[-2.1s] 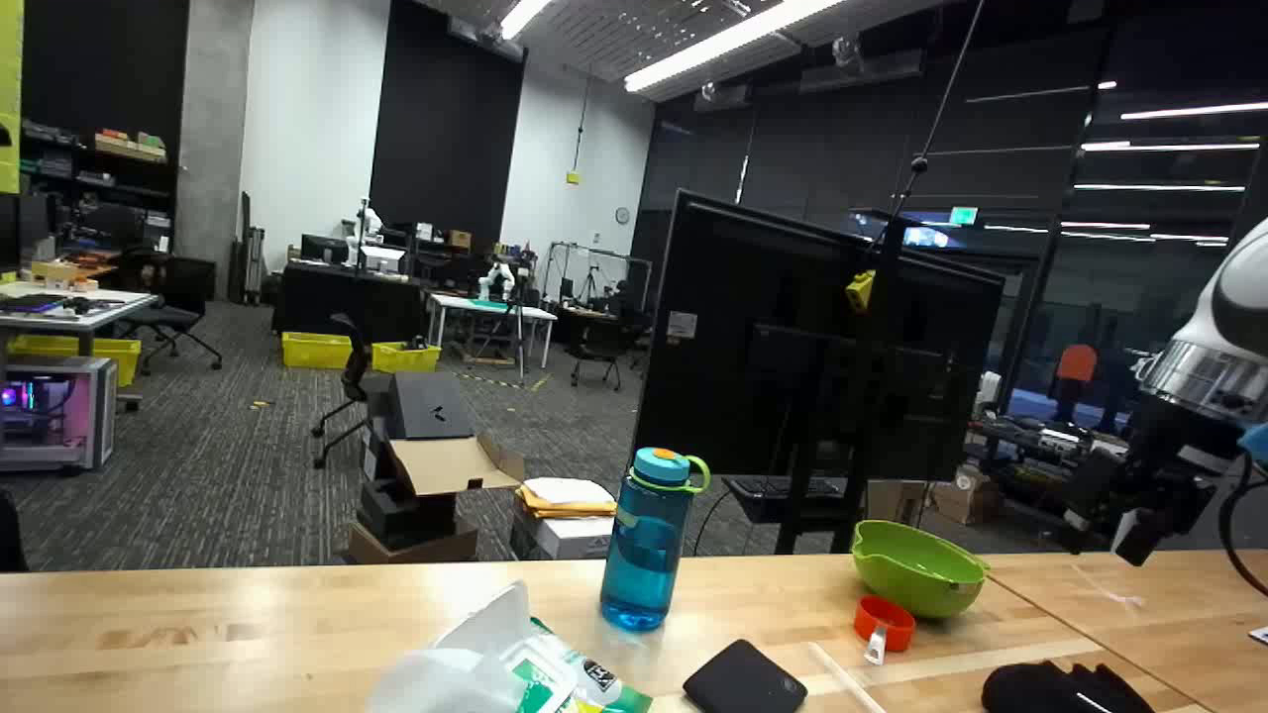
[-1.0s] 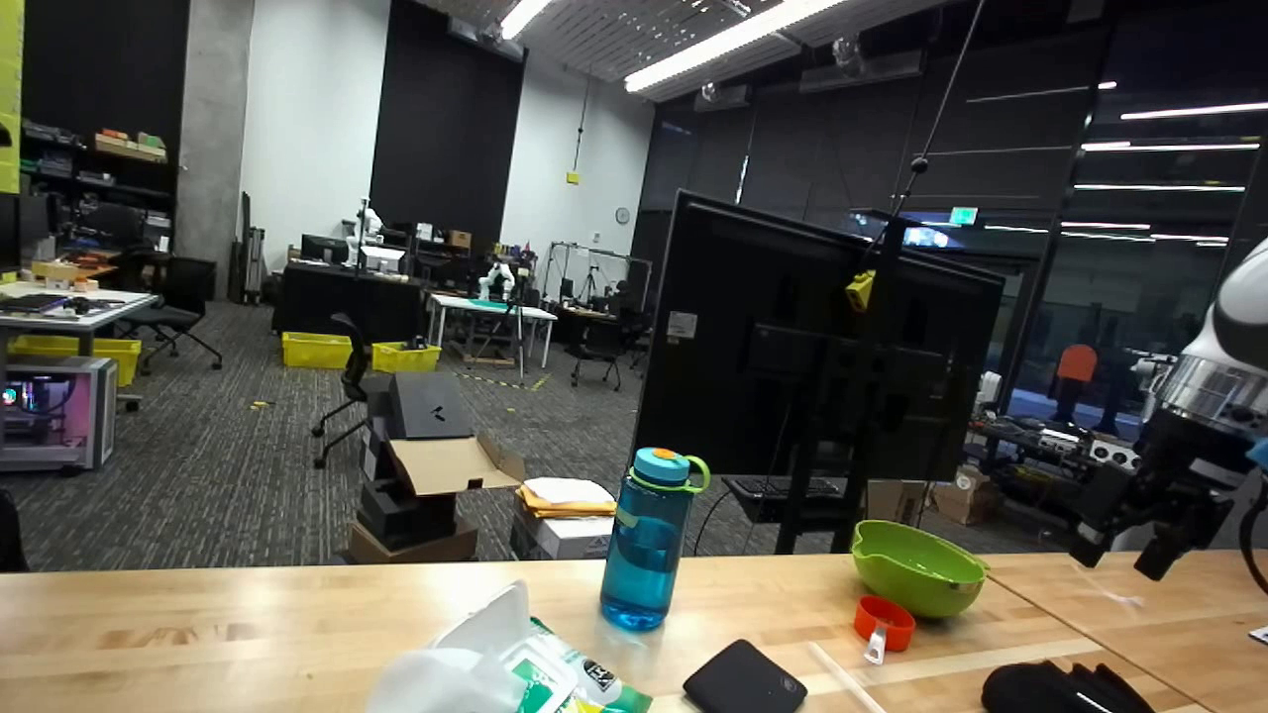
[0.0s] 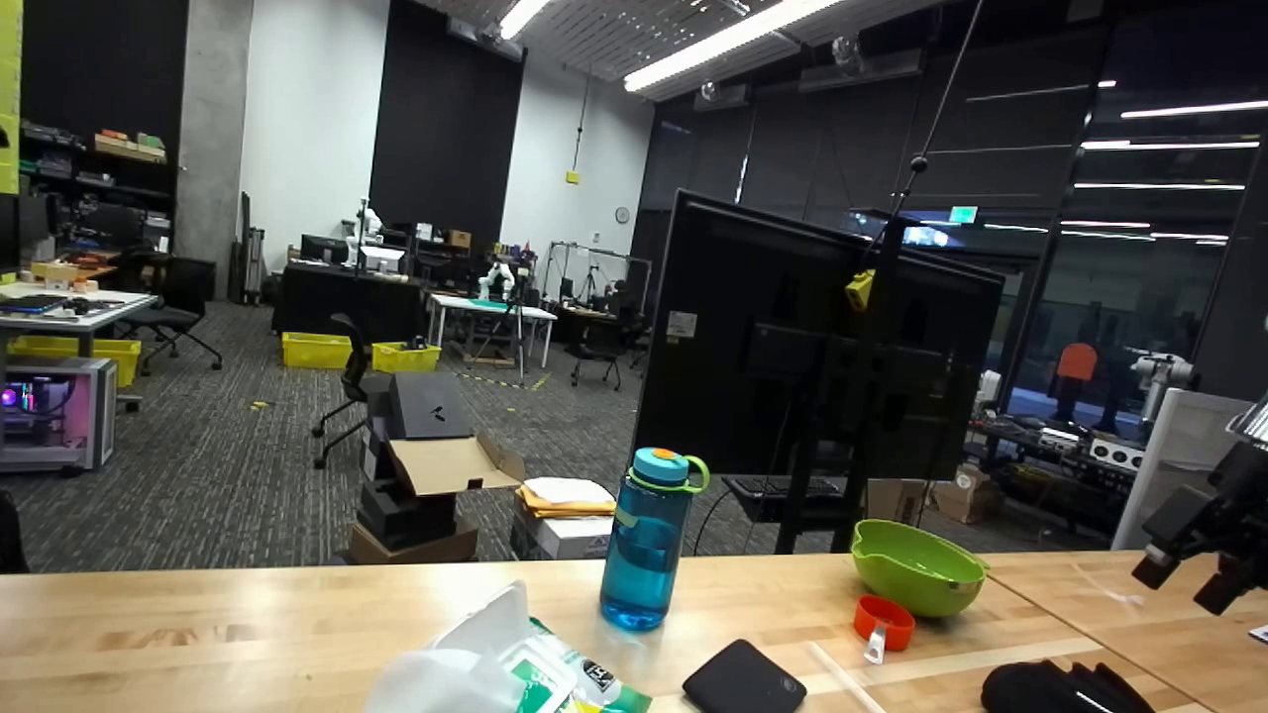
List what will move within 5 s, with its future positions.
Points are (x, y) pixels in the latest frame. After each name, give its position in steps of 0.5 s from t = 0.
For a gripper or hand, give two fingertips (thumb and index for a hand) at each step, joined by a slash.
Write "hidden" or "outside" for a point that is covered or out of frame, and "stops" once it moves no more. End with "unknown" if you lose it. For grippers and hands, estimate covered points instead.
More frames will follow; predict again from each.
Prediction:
gripper: (1201, 609)/(1145, 586) (1225, 639)/(1172, 614) (1256, 668)/(1201, 643) outside/(1217, 657) (1217, 654)/(1174, 632) (1176, 661)/(1136, 640) (1161, 676)/(1121, 657) (1137, 678)/(1100, 660) (1113, 671)/(1081, 650) stops

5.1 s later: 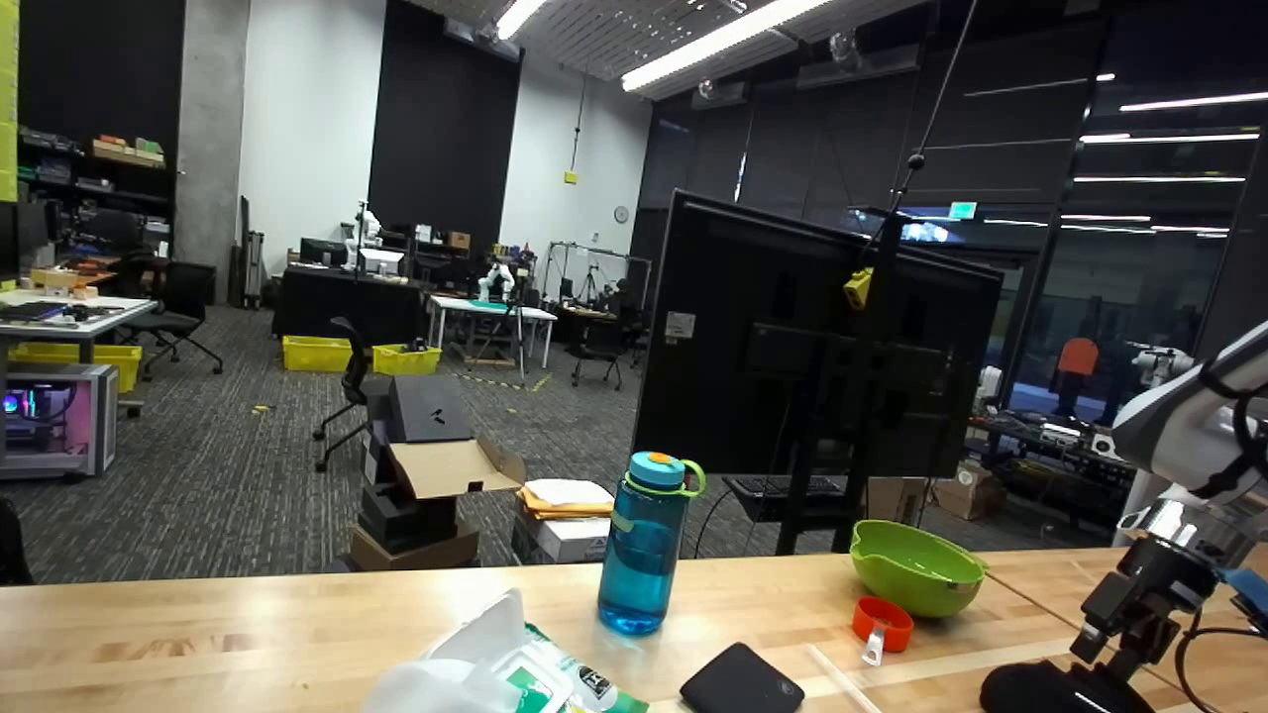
black cloth: (1064, 693) (1064, 693) (1064, 693) (1064, 693) (1064, 693) (1064, 693) (1065, 692) (1071, 689) (1088, 684) (1099, 680) (1089, 677)
gripper: (1110, 680)/(1081, 659) (1110, 683)/(1081, 662) (1101, 690)/(1082, 676) (1108, 691)/(1083, 672) (1113, 694)/(1085, 673) (1112, 698)/(1086, 681) (1100, 701)/(1093, 696) (1099, 695)/(1098, 693) (1118, 680)/(1116, 680) (1133, 672)/(1131, 672) (1106, 667)/(1104, 667)

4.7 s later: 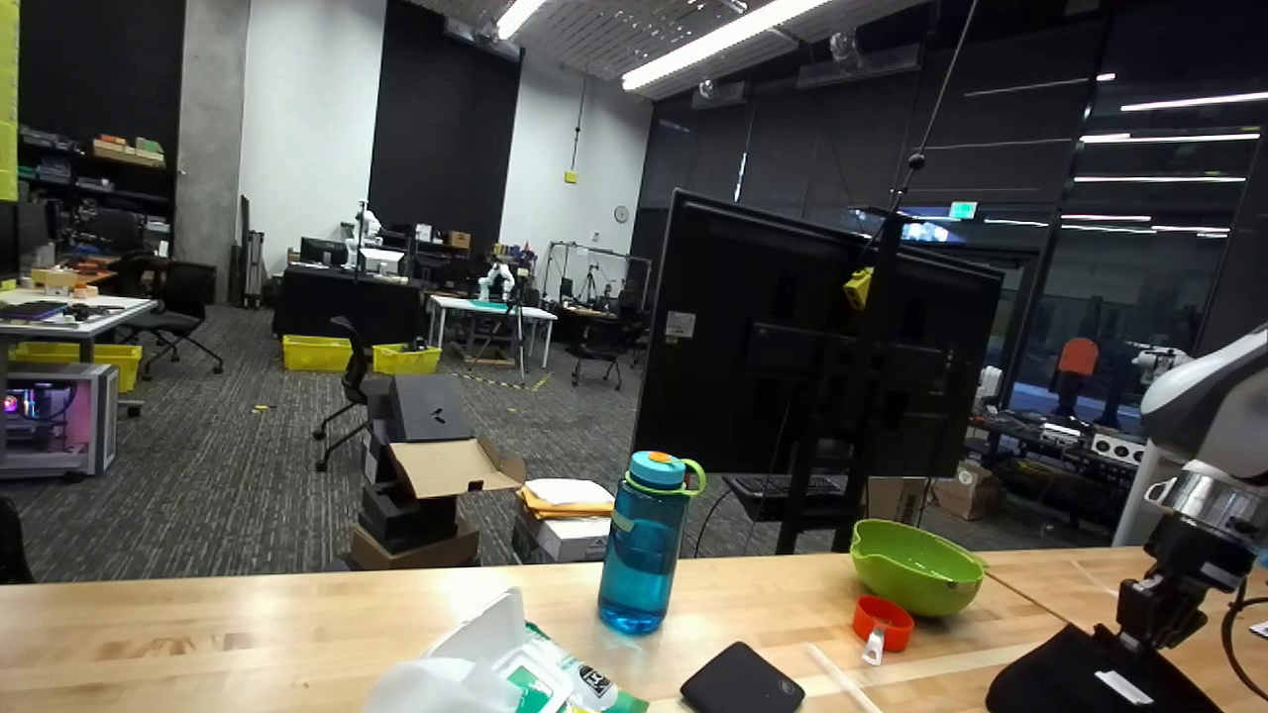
black cloth: (1098, 679) (1081, 676) (1100, 678) (1100, 681) (1089, 681) (1078, 681) (1071, 683) (1063, 687) (1068, 697) stops
passer-by's hand: outside outside outside (135, 295)/(139, 305) (269, 320)/(271, 331) (402, 353)/(400, 363) (486, 372)/(480, 380) (612, 380)/(606, 390) outside outside outside
gripper: (1124, 669)/(1122, 668) (1092, 662)/(1089, 661) (1123, 666)/(1121, 666) (1133, 680)/(1130, 679) (1105, 671)/(1103, 671) (1085, 669)/(1083, 669) (1065, 675)/(1063, 675) (1046, 682)/(1044, 682) (1049, 687)/(1029, 690) (1050, 682)/(1012, 685) (1054, 693)/(1017, 692)

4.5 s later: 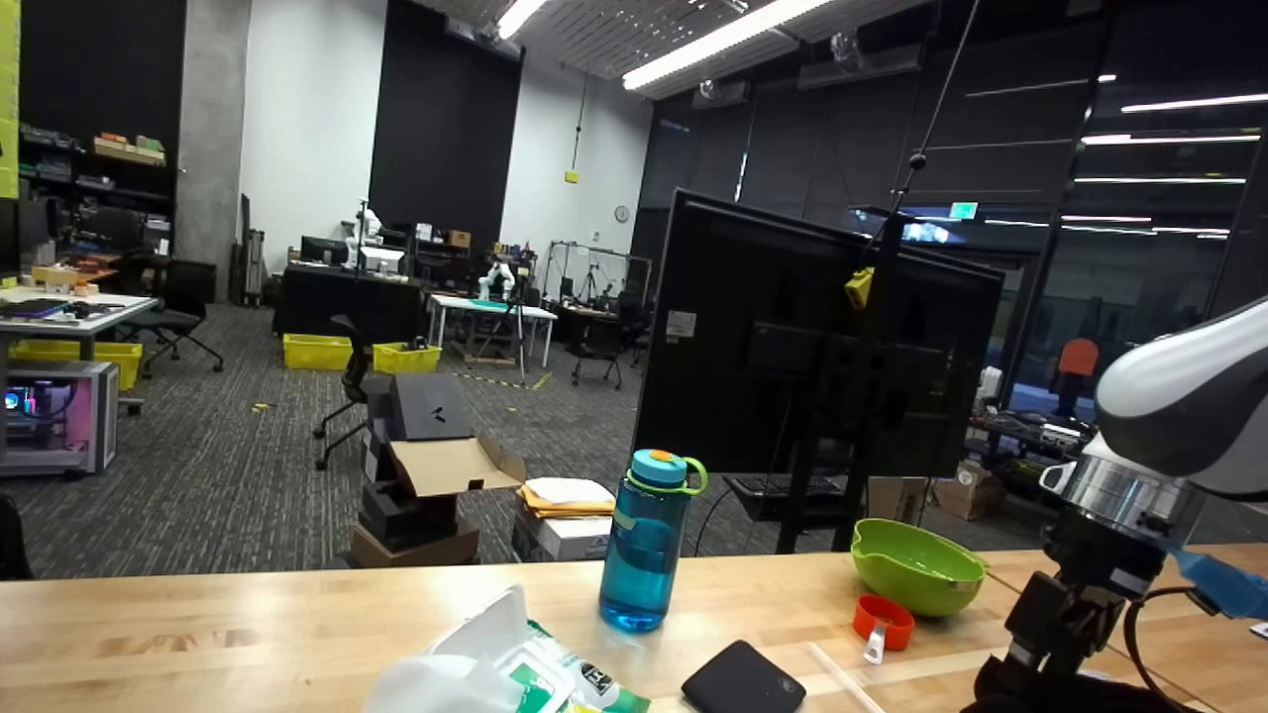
gripper: (1049, 682)/(1011, 685) (1056, 695)/(1019, 694) outside/(1041, 708) (1075, 648)/(1040, 640) (1144, 631)/(1116, 624) (1205, 637)/(1184, 631) (1243, 665)/(1249, 665) (1250, 664)/outside (1219, 688)/outside (1192, 711)/outside (1178, 705)/outside

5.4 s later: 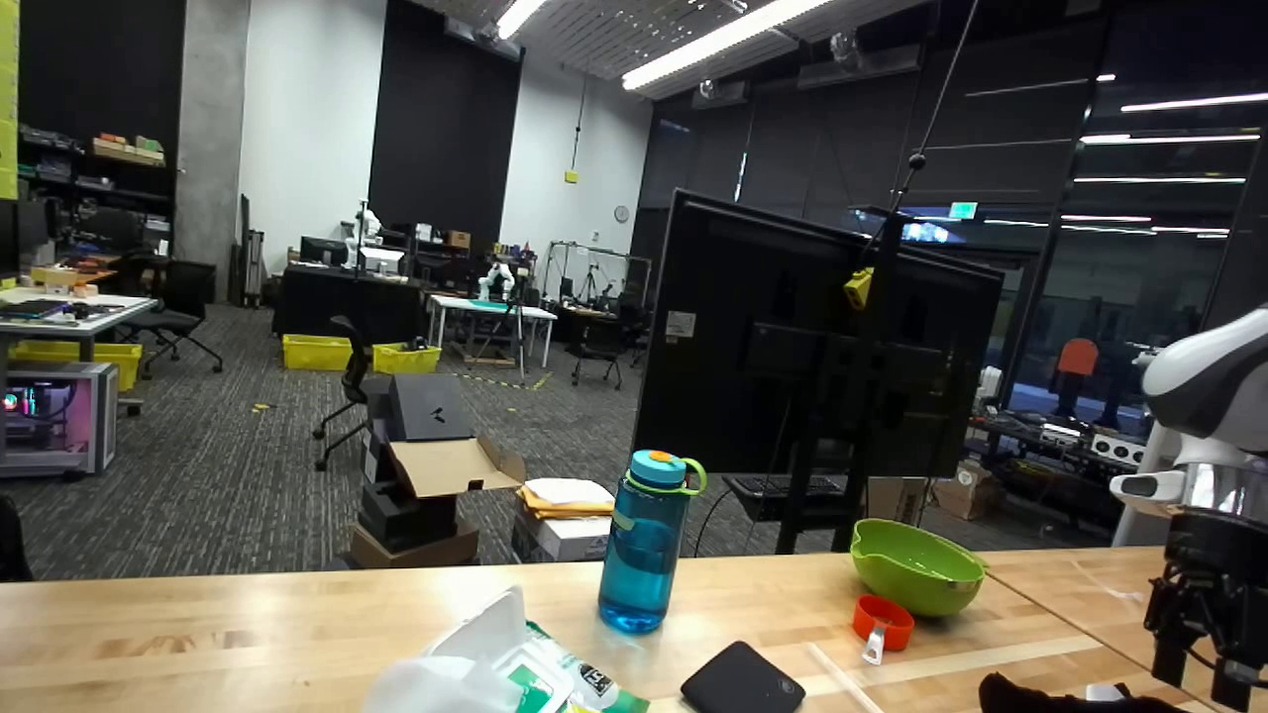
gripper: (1166, 684)/(1226, 707) (1184, 699)/outside outside outside outside outside outside outside outside outside outside

